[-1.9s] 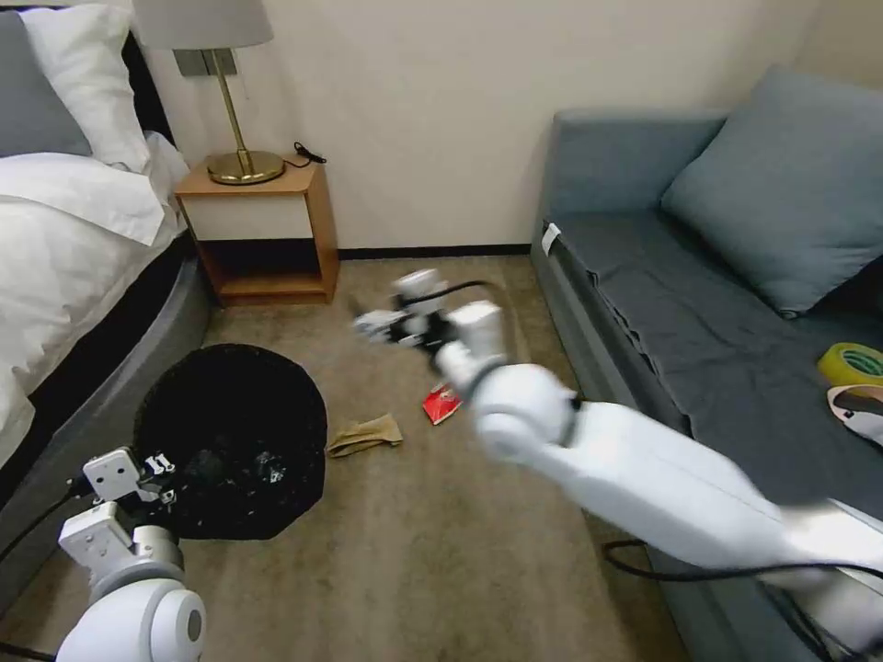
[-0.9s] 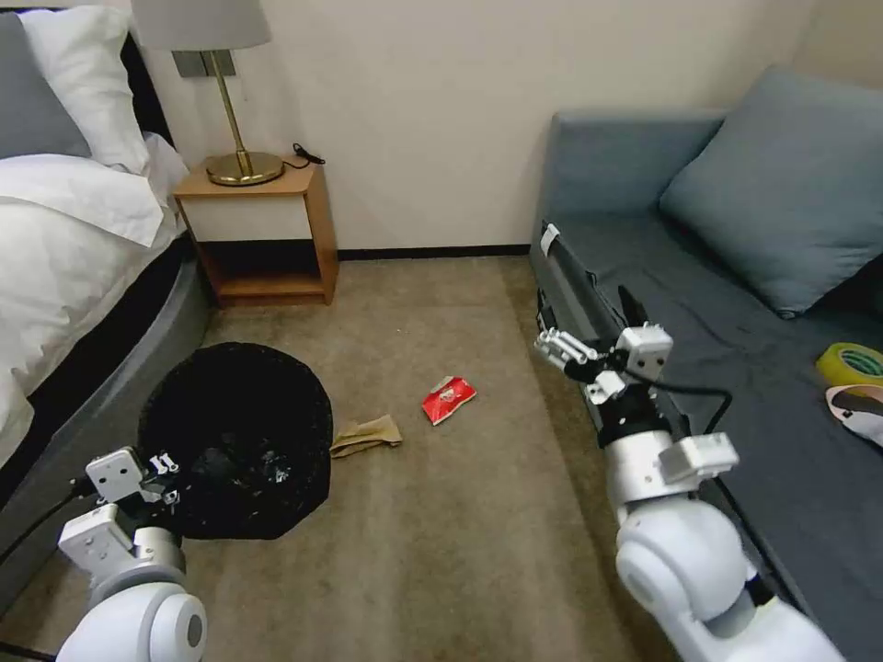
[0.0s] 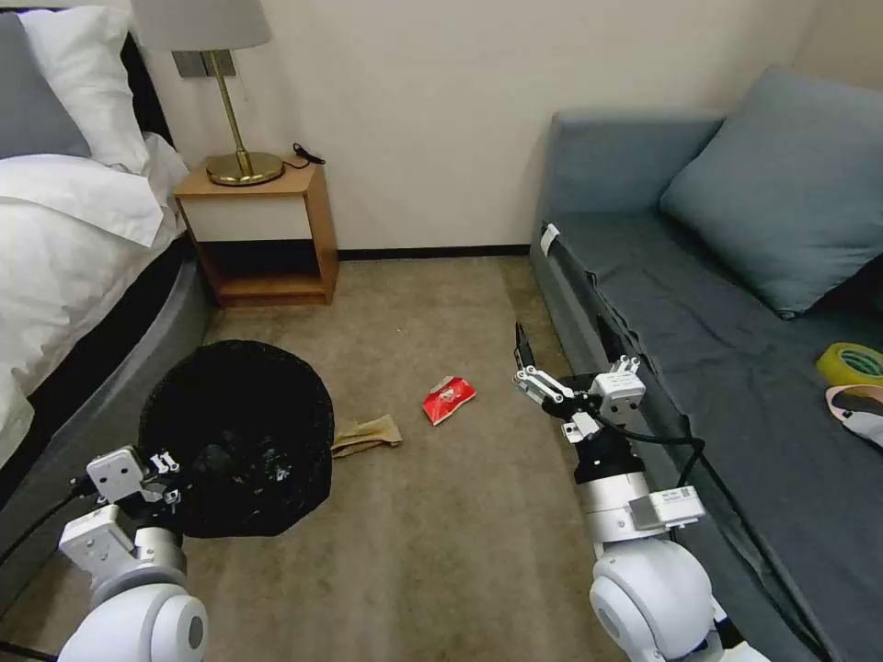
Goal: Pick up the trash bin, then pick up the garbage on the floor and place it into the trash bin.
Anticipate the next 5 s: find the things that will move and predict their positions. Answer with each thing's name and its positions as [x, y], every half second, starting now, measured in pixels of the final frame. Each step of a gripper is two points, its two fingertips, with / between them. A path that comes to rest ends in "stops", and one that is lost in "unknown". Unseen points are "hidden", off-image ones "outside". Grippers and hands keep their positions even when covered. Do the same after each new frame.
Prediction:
trash bin with black liner: [236, 441] [233, 440] [229, 439] [226, 439] [227, 439] [227, 440] [228, 440] [226, 440] [216, 441] [210, 438] [207, 434]
red snack wrapper: [447, 400] [447, 404] [448, 432] [450, 463] [451, 479] [453, 494] [454, 509] stops
crumpled brown paper bag: [363, 437] [362, 443] [357, 476] [352, 513] [350, 531] [348, 550] [346, 568] stops
robot's left gripper: [152, 442]/[154, 441] [148, 442]/[150, 441] [144, 442]/[146, 441] [141, 442]/[143, 441] [136, 442]/[139, 441] [138, 443]/[141, 442] [142, 443]/[144, 442] [142, 443]/[144, 442] [132, 445]/[134, 444] [120, 443]/[122, 442] [119, 439]/[121, 438]
robot's right gripper: [597, 322]/[520, 330] [593, 324]/[516, 332] [589, 325]/[513, 333] [586, 325]/[510, 334] [580, 325]/[506, 335] [526, 316]/[464, 345] [504, 362]/[461, 391] [464, 421]/[448, 466] [438, 447]/[450, 496] [420, 461]/[433, 507] [427, 473]/[440, 518]

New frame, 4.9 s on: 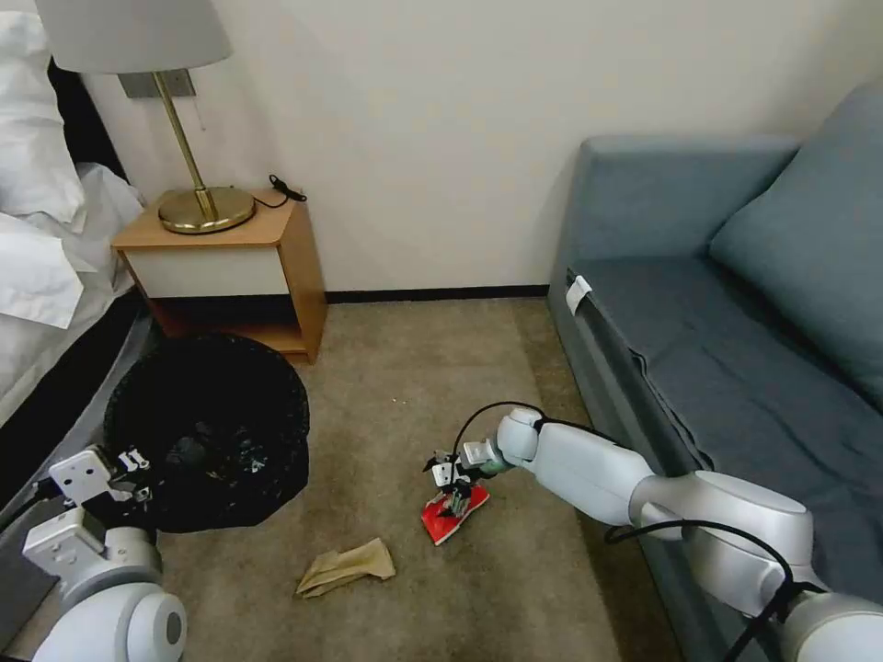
trash bin with black liner: [207, 434] [206, 433] [208, 433] [210, 433] [211, 432] [215, 434] [219, 439] [228, 444] [238, 447] [244, 447] [246, 444]
red snack wrapper: [454, 509] [454, 509] [454, 509] [453, 509] [451, 505] [452, 485] [459, 445] [419, 388] [326, 362] [252, 391] [253, 400]
robot's left gripper: [119, 439]/[122, 438] [116, 438]/[118, 437] [119, 437]/[122, 436] [123, 437]/[125, 436] [125, 437]/[127, 436] [128, 439]/[130, 438] [134, 443]/[137, 442] [146, 450]/[148, 449] [157, 450]/[159, 449] [162, 446]/[164, 445] [164, 443]/[166, 442]
robot's right gripper: [427, 469]/[440, 515] [428, 477]/[439, 520] [439, 479]/[446, 512] [440, 491]/[443, 504] [442, 496]/[442, 496] [436, 472]/[436, 472] [457, 433]/[457, 433] [430, 370]/[430, 370] [334, 330]/[334, 331] [249, 386]/[249, 387] [255, 401]/[252, 405]

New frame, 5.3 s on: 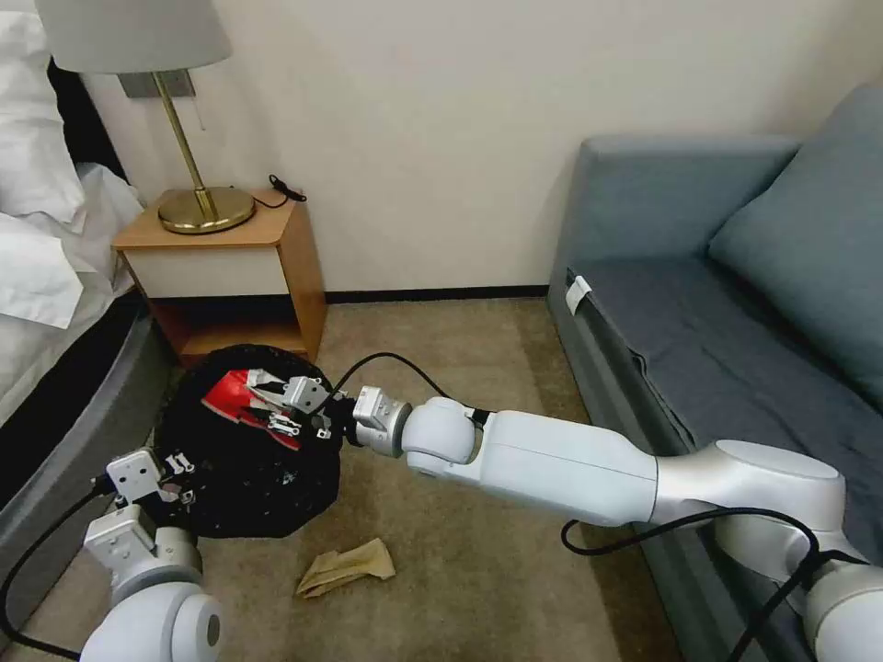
trash bin with black liner: [247, 443] [250, 442] [252, 441] [251, 441] [244, 441] [240, 441] [236, 442] [233, 443] stops
red snack wrapper: [254, 405] [256, 407] [255, 424] [252, 444] [248, 441] [244, 441] [241, 442] [239, 445] stops
robot's left gripper: [166, 443]/[168, 442] [169, 442]/[171, 441] [171, 440]/[173, 439] [166, 440]/[168, 439] [164, 440]/[166, 439] [154, 442]/[156, 441] [152, 442]/[155, 441] [147, 445]/[150, 444] stops
robot's right gripper: [260, 388]/[249, 410] [266, 384]/[242, 445] [266, 379]/[251, 447] [314, 294]/[285, 355] [405, 332]/[389, 383] [375, 426]/[375, 480] [359, 482]/[365, 538] [359, 508]/[364, 562] [357, 520]/[363, 574] [354, 538]/[359, 584] [353, 555]/[355, 572]

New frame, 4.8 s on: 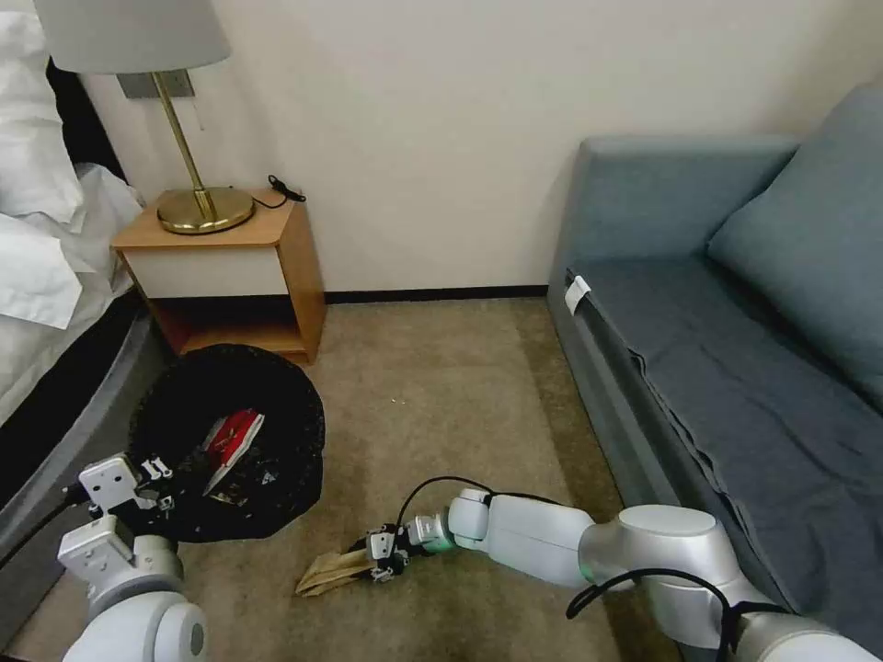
trash bin with black liner: [226, 444] [226, 443] [226, 444] [230, 449] [236, 452] [248, 450] [256, 446] [260, 447] [264, 450] [270, 462] [277, 483]
red snack wrapper: [233, 445] [233, 445] [232, 446] [234, 452] [239, 456] [252, 453] [260, 450] [264, 451] [270, 455] [281, 466] [295, 482]
crumpled brown paper bag: [345, 568] [344, 548] [357, 510] [396, 434] [379, 374] [293, 395] [254, 423] [252, 429] [261, 437] [273, 459] [280, 486]
robot's left gripper: [141, 447]/[144, 446] [141, 446]/[143, 445] [140, 447]/[142, 445] [147, 451]/[149, 450] [152, 453]/[155, 452] [171, 449]/[173, 448] [178, 447]/[180, 446] [183, 446]/[186, 445] [185, 447]/[187, 446] [193, 461]/[195, 460] [192, 489]/[194, 488]
robot's right gripper: [353, 549]/[356, 579] [352, 565]/[352, 565] [355, 524]/[355, 525] [414, 429]/[414, 429] [399, 374]/[399, 374] [311, 393]/[310, 393] [273, 429]/[273, 430] [263, 437]/[261, 443] [282, 414]/[266, 454] [289, 397]/[266, 462] [312, 361]/[286, 423]

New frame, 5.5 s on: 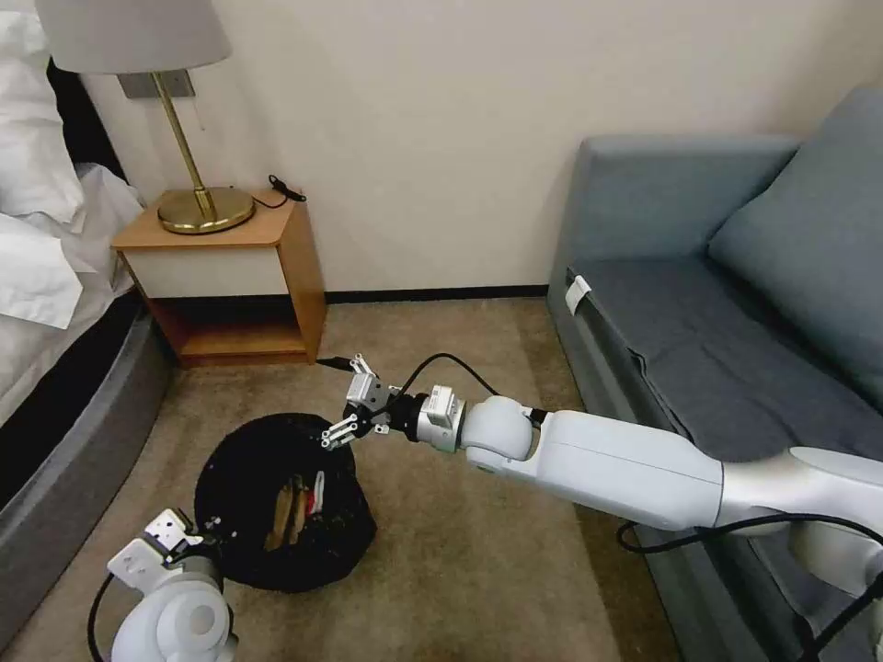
red snack wrapper: [309, 498] [304, 506] [292, 504] stops
robot's left gripper: [215, 523]/[216, 522] [213, 538]/[214, 537] [192, 528]/[205, 516] [168, 513]/[213, 481] [185, 467]/[247, 445] [217, 444]/[283, 435] [229, 432]/[299, 432] [252, 417]/[321, 423] [253, 415]/[325, 417] [243, 419]/[319, 416] [239, 418]/[315, 415]
robot's right gripper: [321, 364]/[295, 425] [327, 368]/[300, 429] [331, 371]/[304, 430] [343, 361]/[315, 418] [409, 303]/[362, 341] [564, 273]/[498, 287] [657, 291]/[578, 297] [709, 335]/[620, 330] [699, 345]/[611, 339] [654, 348]/[575, 350] [657, 351]/[577, 352]

